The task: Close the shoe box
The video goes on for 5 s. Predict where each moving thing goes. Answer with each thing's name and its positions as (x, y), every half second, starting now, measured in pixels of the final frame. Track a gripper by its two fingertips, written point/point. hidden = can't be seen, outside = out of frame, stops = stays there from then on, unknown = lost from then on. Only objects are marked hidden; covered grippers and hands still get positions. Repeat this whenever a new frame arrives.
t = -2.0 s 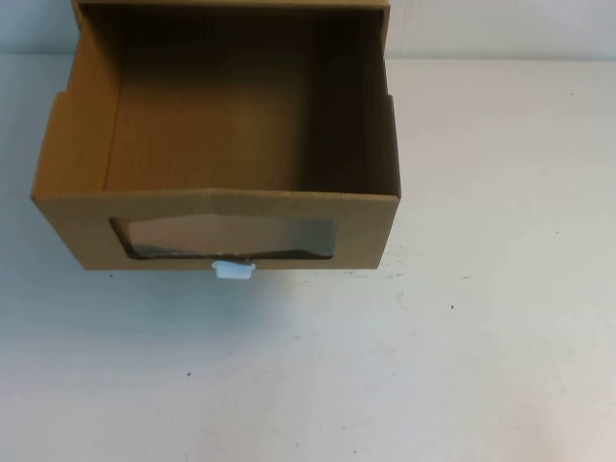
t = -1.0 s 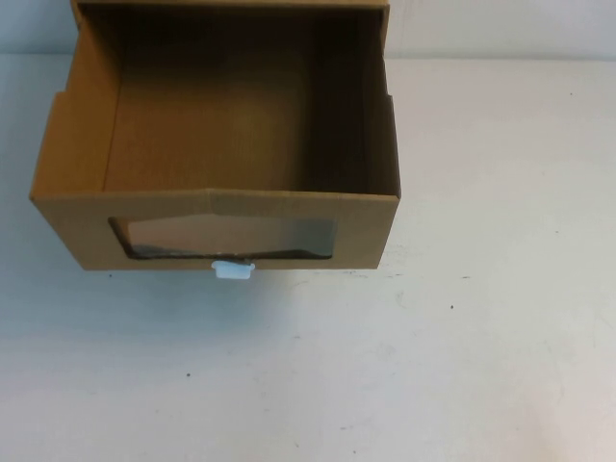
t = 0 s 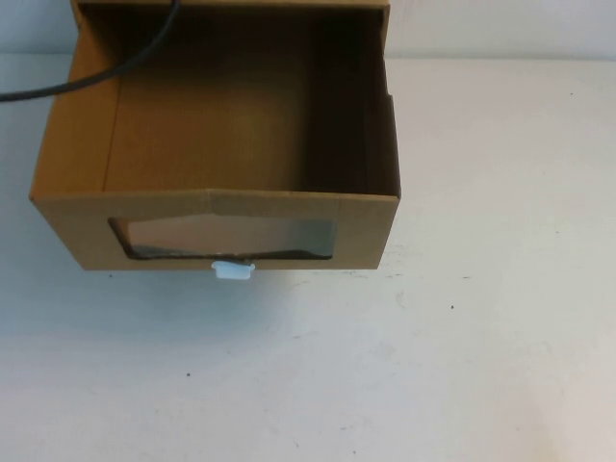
brown cardboard shoe box drawer: (221, 141) (221, 141) (221, 141) (221, 141) (221, 141) (221, 141) (225, 133) (226, 121) (224, 110) (224, 101) (226, 91)
right gripper: outside outside outside (551, 277)/(549, 299) (328, 253)/(333, 274) (161, 262)/(167, 282) (145, 217)/(150, 241) (160, 183)/(167, 205) (162, 191)/(172, 211) (181, 163)/(191, 183) (198, 115)/(206, 135)

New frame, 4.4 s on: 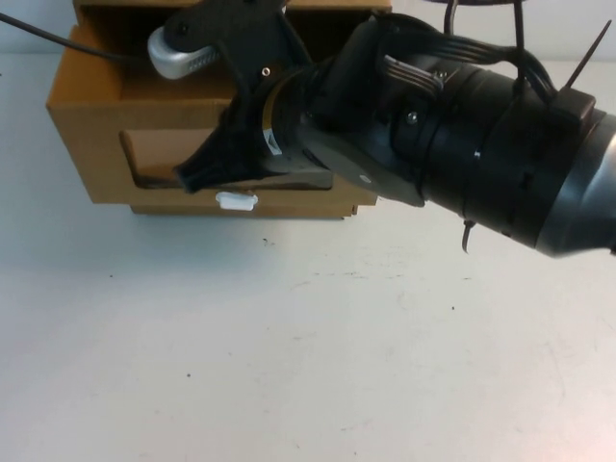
brown cardboard shoe box drawer: (223, 103) (225, 91) (231, 85) (235, 79) (231, 77) (230, 66) stops
right gripper: (178, 169)/(189, 190) (197, 122)/(205, 142) (205, 69)/(212, 90) (204, 38)/(210, 58) (200, 34)/(205, 53) (248, 16)/(254, 39) (358, 164)/(357, 188) (467, 311)/(460, 337) (534, 441)/(525, 460) outside (590, 413)/(581, 433)

